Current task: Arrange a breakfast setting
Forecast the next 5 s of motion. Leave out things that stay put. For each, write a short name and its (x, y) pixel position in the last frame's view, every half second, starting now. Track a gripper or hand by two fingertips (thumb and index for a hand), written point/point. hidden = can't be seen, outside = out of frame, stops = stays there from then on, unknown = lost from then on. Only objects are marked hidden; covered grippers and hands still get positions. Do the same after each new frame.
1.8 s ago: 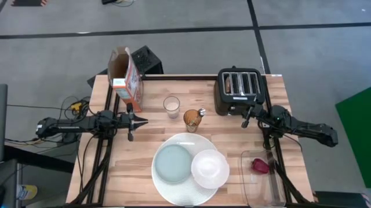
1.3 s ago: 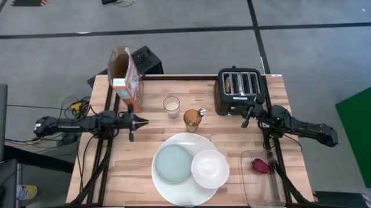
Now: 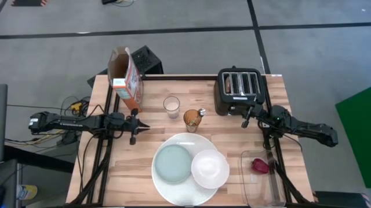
robot's left gripper: (150, 128)/(150, 129) (151, 130)/(151, 130) (151, 132)/(150, 137) (152, 128)/(150, 136) (151, 128)/(150, 136) (151, 129)/(150, 138) (151, 132)/(148, 144) (152, 132)/(148, 143) (150, 129)/(148, 140) (146, 127)/(145, 138) (138, 122)/(142, 133)

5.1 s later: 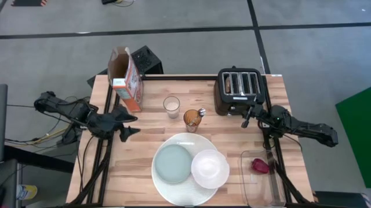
robot's left gripper: (136, 119)/(141, 129) (127, 111)/(136, 119) (127, 110)/(136, 118) (121, 104)/(132, 109) (121, 102)/(134, 107) (120, 100)/(134, 102) (122, 96)/(135, 98) (121, 97)/(134, 98) (123, 96)/(135, 96) (121, 94)/(134, 94) (123, 93)/(131, 93)

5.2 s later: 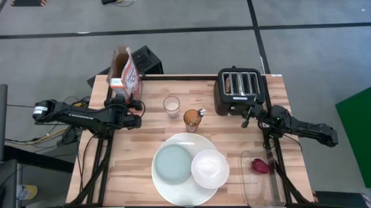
orange cereal box: (125, 79) (132, 79) (131, 79) (131, 79) (131, 80) (135, 84) (137, 85) (137, 87) (148, 97) (159, 108) (167, 119)
robot's left gripper: (124, 93)/(131, 93) (128, 93)/(135, 94) (125, 91)/(132, 93) (126, 92)/(131, 93) (127, 92)/(132, 94) (127, 94)/(132, 97) (125, 91)/(129, 95) (124, 92)/(127, 97) (132, 101)/(132, 107) (140, 109)/(139, 115) (147, 115)/(147, 122)

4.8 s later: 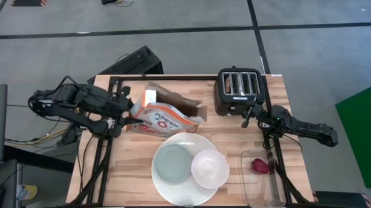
orange cereal box: (165, 114) (170, 128) (169, 137) (168, 141) (166, 141) (166, 137) (167, 139) (170, 138) (173, 137) (177, 135) (179, 136)
robot's left gripper: (145, 114)/(144, 121) (151, 124)/(150, 131) (152, 132)/(151, 139) (152, 135)/(151, 142) (154, 135)/(152, 141) (156, 132)/(154, 137) (160, 136)/(157, 141) (161, 136)/(158, 141) (164, 137)/(161, 141) (167, 135)/(164, 138) (168, 135)/(165, 138)

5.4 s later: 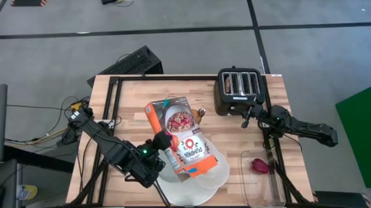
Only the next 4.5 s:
hand on the left: outside outside outside outside (329, 97)/(330, 101) (282, 57)/(283, 61) outside outside outside outside
robot's left gripper: (170, 136)/(167, 138) (174, 137)/(171, 138) (178, 140)/(174, 140) (177, 141)/(173, 141) (177, 140)/(173, 140) (177, 142)/(173, 142) (176, 143)/(172, 142) stops

